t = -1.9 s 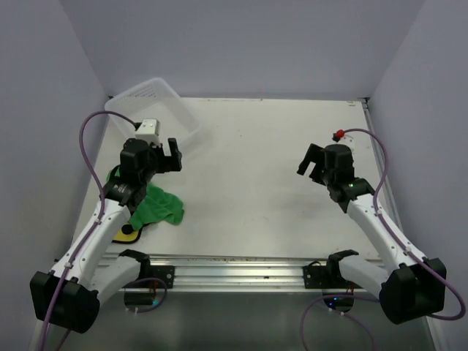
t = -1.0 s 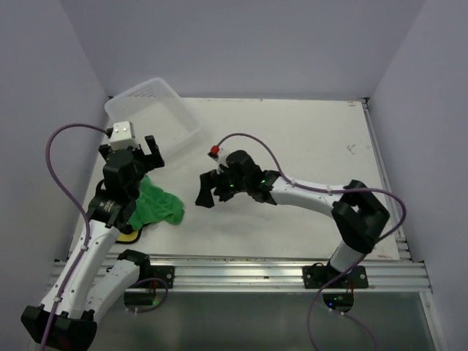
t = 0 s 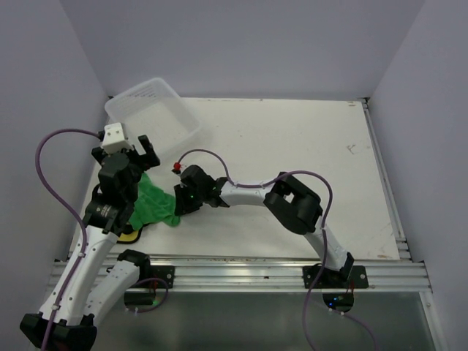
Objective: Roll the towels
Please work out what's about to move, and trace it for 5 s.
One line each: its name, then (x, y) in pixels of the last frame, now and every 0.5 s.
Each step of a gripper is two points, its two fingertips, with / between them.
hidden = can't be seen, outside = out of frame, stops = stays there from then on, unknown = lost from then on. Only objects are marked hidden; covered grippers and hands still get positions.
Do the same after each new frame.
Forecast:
green towel: (146, 200) (139, 195) (194, 196) (233, 192) (259, 185) (271, 182) (271, 182) (270, 182) (270, 181) (269, 180) (264, 181)
robot's left gripper: (121, 151)/(150, 144) (116, 152)/(146, 144) (115, 152)/(145, 144) (131, 150)/(160, 146) (163, 159)/(188, 161) (182, 170)/(202, 173) (195, 205)/(210, 205) (199, 207)/(212, 208) (209, 209)/(210, 209) (206, 202)/(206, 202) (186, 192)/(186, 192)
robot's right gripper: (176, 214)/(178, 213) (162, 184)/(162, 184) (239, 168)/(239, 168) (303, 166)/(303, 166) (325, 151)/(333, 155) (319, 155)/(330, 161) (308, 172)/(316, 177) (307, 174)/(314, 178) (307, 173)/(314, 177) (312, 175)/(320, 180) (325, 179)/(334, 186)

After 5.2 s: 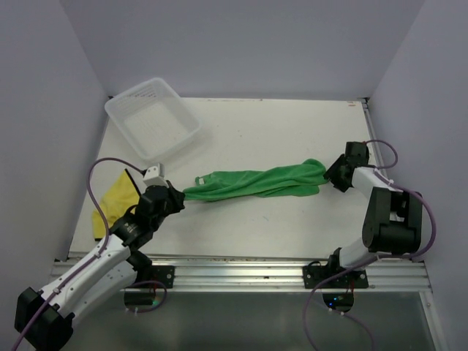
green towel: (261, 182) (261, 182) (260, 182) (260, 182) (262, 176) (259, 153) (251, 171) (254, 189) (256, 189) (259, 186) (262, 182)
robot's left gripper: (183, 194)/(183, 194) (182, 195)/(182, 195) (182, 195)/(182, 195) (184, 195)/(184, 195) (188, 151)/(188, 151) (174, 108)/(174, 108) (174, 191)/(174, 191) (174, 202)/(174, 202) (175, 200)/(175, 200) (177, 178)/(177, 178) (182, 167)/(182, 167)
robot's right gripper: (326, 178)/(334, 185) (327, 177)/(331, 181) (326, 177)/(328, 179) (326, 180)/(326, 180) (336, 145)/(336, 145) (344, 103)/(344, 103) (333, 182)/(333, 182) (338, 199)/(338, 199) (341, 203)/(341, 203) (343, 195)/(343, 195) (349, 183)/(349, 183)

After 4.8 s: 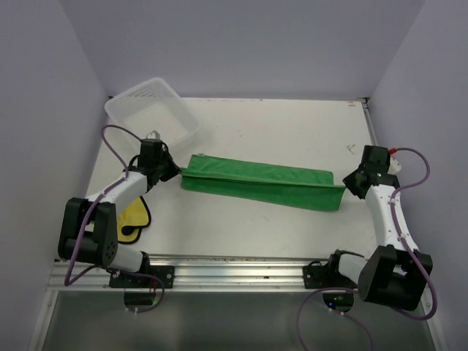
green towel: (262, 183) (263, 181) (263, 181) (263, 181) (263, 180) (263, 179) (263, 177) stops
white plastic basket: (153, 118) (153, 118) (153, 118) (152, 118) (151, 116) (150, 116) (149, 115) (147, 115) (141, 115) (138, 115) (136, 114)
robot's left gripper: (180, 170)/(180, 170) (187, 161)/(187, 161) (190, 164)/(190, 164) (192, 152)/(192, 152) (192, 156)/(192, 156) (192, 154)/(192, 154) (191, 154)/(191, 154) (190, 154)/(190, 154) (193, 150)/(193, 150) stops
robot's right gripper: (349, 186)/(349, 186) (348, 180)/(348, 180) (345, 185)/(345, 185) (345, 182)/(345, 182) (344, 178)/(344, 178) (343, 175)/(343, 175) (345, 173)/(345, 173) (345, 170)/(345, 170) (343, 170)/(343, 170) (340, 161)/(346, 170) (328, 154)/(336, 162)

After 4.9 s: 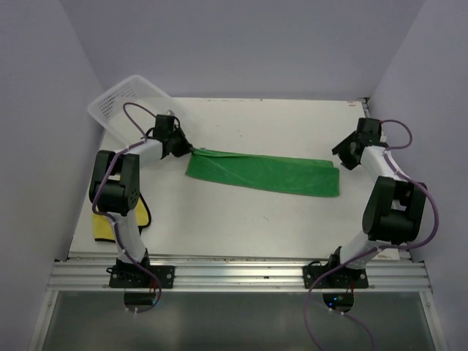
green towel: (263, 173) (263, 173) (263, 173) (262, 173) (261, 173) (257, 175) (256, 175) (257, 175) (267, 178) (257, 176) (247, 174)
robot's left gripper: (193, 149)/(193, 149) (193, 149)/(195, 148) (191, 149)/(196, 146) (190, 166)/(196, 164) (185, 174)/(189, 174) (181, 181)/(189, 179) (179, 162)/(192, 160) (162, 145)/(181, 143) (163, 159)/(183, 158) stops
robot's right gripper: (334, 154)/(341, 163) (307, 160)/(316, 166) (300, 162)/(309, 168) (305, 164)/(317, 171) (329, 169)/(344, 180) (324, 183)/(338, 191) (321, 179)/(330, 185) (323, 181)/(324, 181) (339, 180)/(339, 180) (312, 154)/(313, 154) (239, 154)/(240, 153)

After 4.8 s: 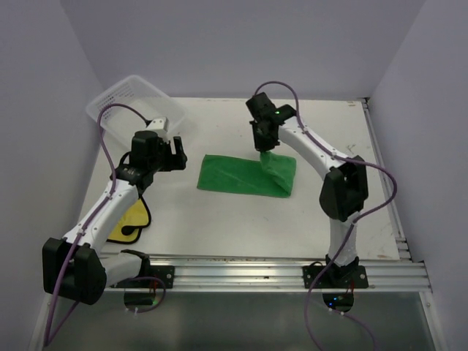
green towel: (249, 174) (243, 174) (237, 174) (234, 174) (232, 174) (231, 175) (230, 175) (230, 175) (230, 175) (232, 176) (236, 181)
robot's left gripper: (165, 158)/(186, 158) (166, 159)/(186, 159) (166, 159)/(187, 159) (167, 159)/(188, 159) (168, 159)/(189, 159) (168, 159)/(189, 159) (167, 158)/(189, 159) (174, 163)/(194, 163) (179, 156)/(200, 156) (181, 158)/(201, 158) (187, 158)/(205, 157)
robot's right gripper: (262, 150)/(263, 150) (231, 160)/(231, 160) (227, 154)/(228, 153) (216, 152)/(217, 151) (210, 163)/(210, 163) (193, 165)/(201, 165) (218, 171)/(227, 172) (260, 181)/(270, 183) (260, 185)/(269, 186) (263, 192)/(265, 192) (269, 201)/(270, 201)

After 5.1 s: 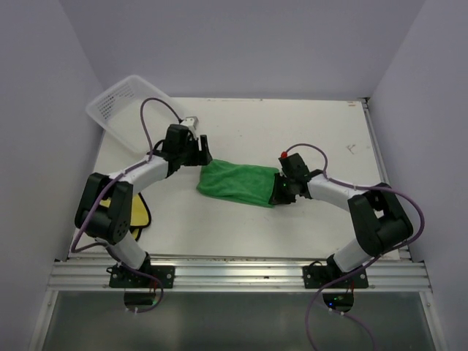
robot's left gripper: (195, 159)/(211, 158) (205, 164)/(216, 165) (209, 164)/(213, 164) (210, 164)/(210, 164) (207, 162)/(207, 162) (206, 162)/(206, 162) (202, 158)/(207, 158) (204, 165)/(207, 165) (211, 186)/(211, 186) (209, 190)/(209, 190) (213, 199)/(213, 199)
robot's right gripper: (270, 203)/(271, 203) (271, 203)/(272, 203) (271, 203)/(271, 204) (271, 203)/(272, 204) (271, 204)/(272, 204) (271, 204)/(272, 204) (272, 209)/(280, 209) (279, 198)/(287, 198) (276, 185)/(277, 185) (279, 186)/(280, 186) (270, 170)/(272, 170)

